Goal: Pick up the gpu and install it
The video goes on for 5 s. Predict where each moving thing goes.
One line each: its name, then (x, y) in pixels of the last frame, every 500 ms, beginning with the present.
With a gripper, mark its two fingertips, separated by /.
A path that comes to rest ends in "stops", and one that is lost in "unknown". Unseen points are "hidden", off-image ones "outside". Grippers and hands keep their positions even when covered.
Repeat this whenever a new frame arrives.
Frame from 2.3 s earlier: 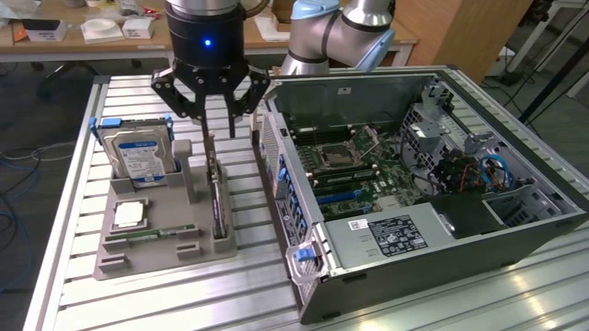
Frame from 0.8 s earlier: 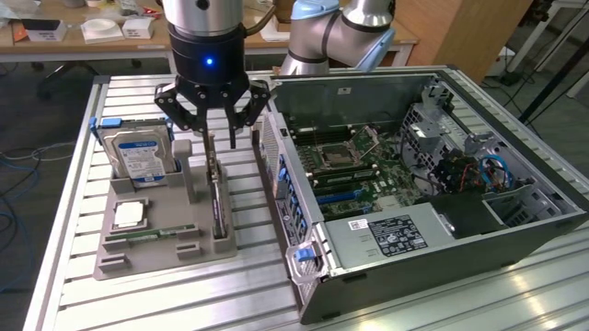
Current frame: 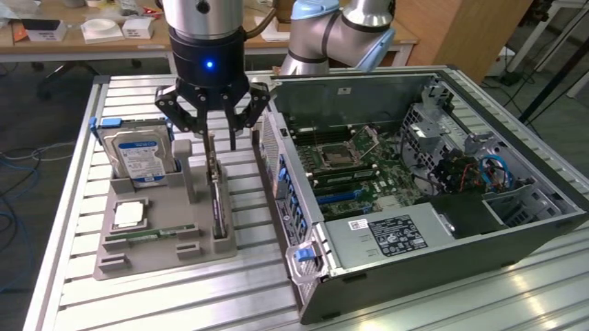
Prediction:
gripper: (232, 147)/(210, 148) (232, 148)/(210, 150) (232, 149)/(210, 151) (232, 151)/(210, 153) (232, 152)/(210, 154) (232, 154)/(210, 156) (232, 155)/(211, 157) (233, 157)/(211, 159) (233, 157)/(211, 159) (233, 158)/(211, 160) (232, 163)/(211, 164)

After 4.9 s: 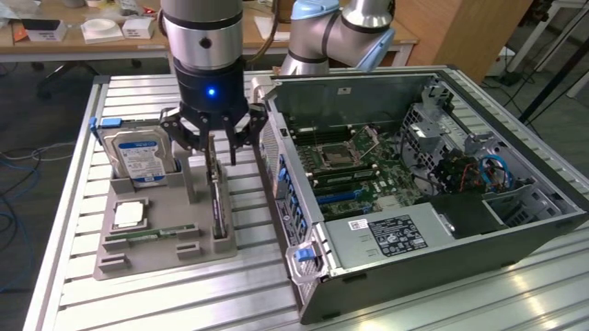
gripper: (232, 162)/(211, 164) (228, 166)/(207, 168) (228, 170)/(207, 172) (227, 175)/(207, 177) (227, 179)/(206, 181) (226, 184)/(205, 186) (225, 188)/(205, 190) (225, 192)/(205, 194) (225, 195)/(206, 198) stops

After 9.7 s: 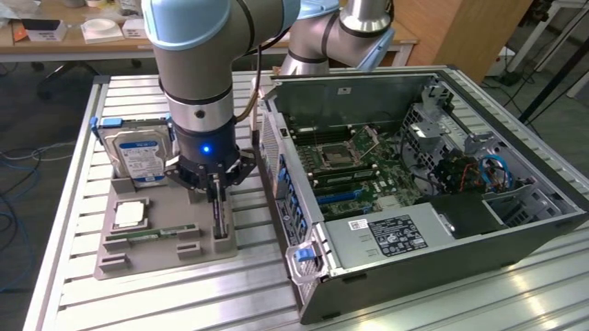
graphics card: (217, 200) (217, 200) (217, 200) (217, 200) (217, 199) (217, 196) (217, 192) (216, 188) stops
gripper: (222, 198)/(213, 199) (222, 198)/(213, 199) (222, 198)/(213, 199) (222, 198)/(213, 199) (222, 198)/(213, 199) (222, 195)/(212, 196) (222, 190)/(211, 191) (221, 186)/(211, 187) stops

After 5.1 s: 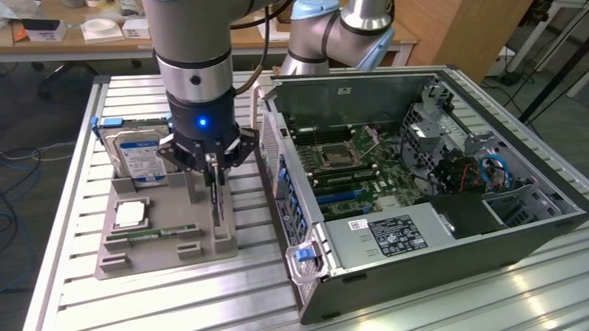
graphics card: (215, 184) (215, 178) (214, 172) (213, 166) (212, 160) (211, 154) (210, 147) (209, 135) (208, 125) (208, 118) (209, 113)
gripper: (221, 182)/(210, 183) (221, 182)/(210, 183) (220, 176)/(209, 177) (219, 166)/(208, 167) (218, 157)/(207, 158) (218, 151)/(206, 152) (217, 143)/(205, 144) (216, 132)/(204, 133) (215, 120)/(202, 121) (214, 109)/(200, 109) (214, 106)/(200, 107)

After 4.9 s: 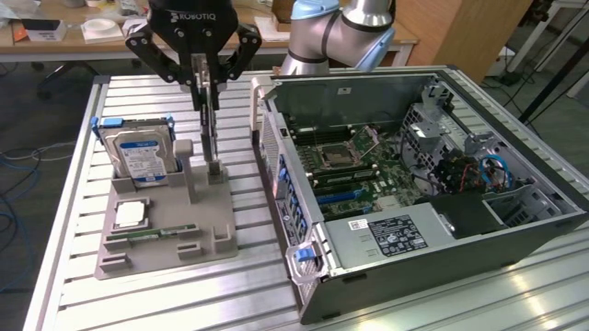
graphics card: (207, 113) (216, 112) (225, 112) (233, 111) (242, 111) (246, 110) (247, 110) (249, 110) (255, 110) (263, 109) (275, 109)
gripper: (214, 106)/(200, 107) (218, 106)/(204, 107) (228, 105)/(214, 106) (238, 104)/(225, 105) (249, 103)/(236, 104) (250, 103)/(237, 104) (251, 104)/(238, 104) (253, 104)/(240, 104) (255, 103)/(242, 104) (265, 103)/(252, 103) (276, 102)/(264, 103)

